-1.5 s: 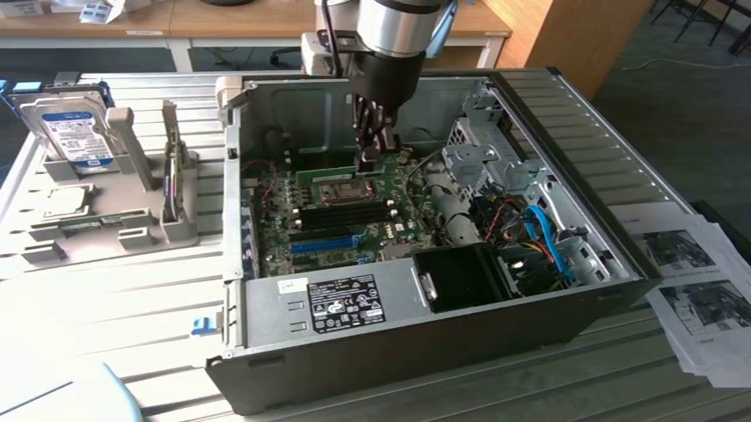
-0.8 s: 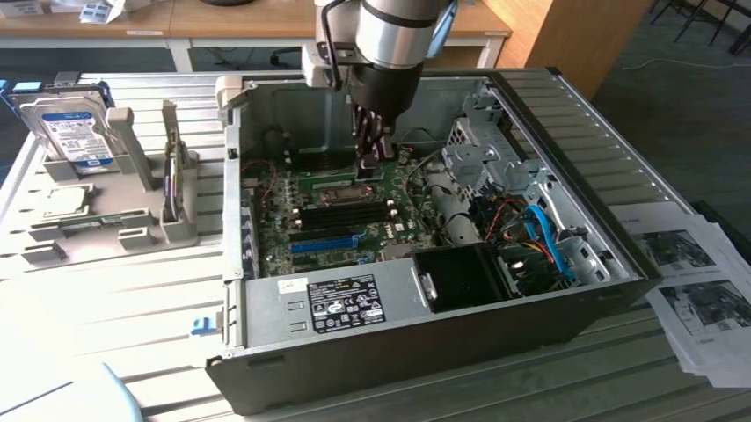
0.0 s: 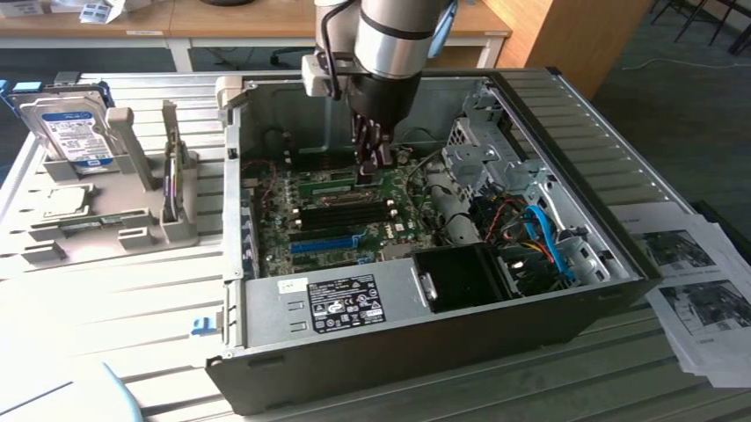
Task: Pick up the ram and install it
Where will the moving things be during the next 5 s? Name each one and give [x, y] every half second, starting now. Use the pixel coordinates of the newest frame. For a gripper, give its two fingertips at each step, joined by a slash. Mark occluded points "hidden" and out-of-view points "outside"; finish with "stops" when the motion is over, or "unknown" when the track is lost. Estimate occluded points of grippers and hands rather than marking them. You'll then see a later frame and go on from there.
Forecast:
green RAM stick: [345, 186] [345, 188] [345, 190] [345, 192] [345, 194] [345, 196] [345, 198] stops
robot gripper: [364, 184]/[364, 179] [364, 186]/[364, 181] [364, 187]/[364, 183] [364, 189]/[364, 184] [364, 190]/[364, 186] [364, 192]/[364, 188] [364, 194]/[364, 190] stops

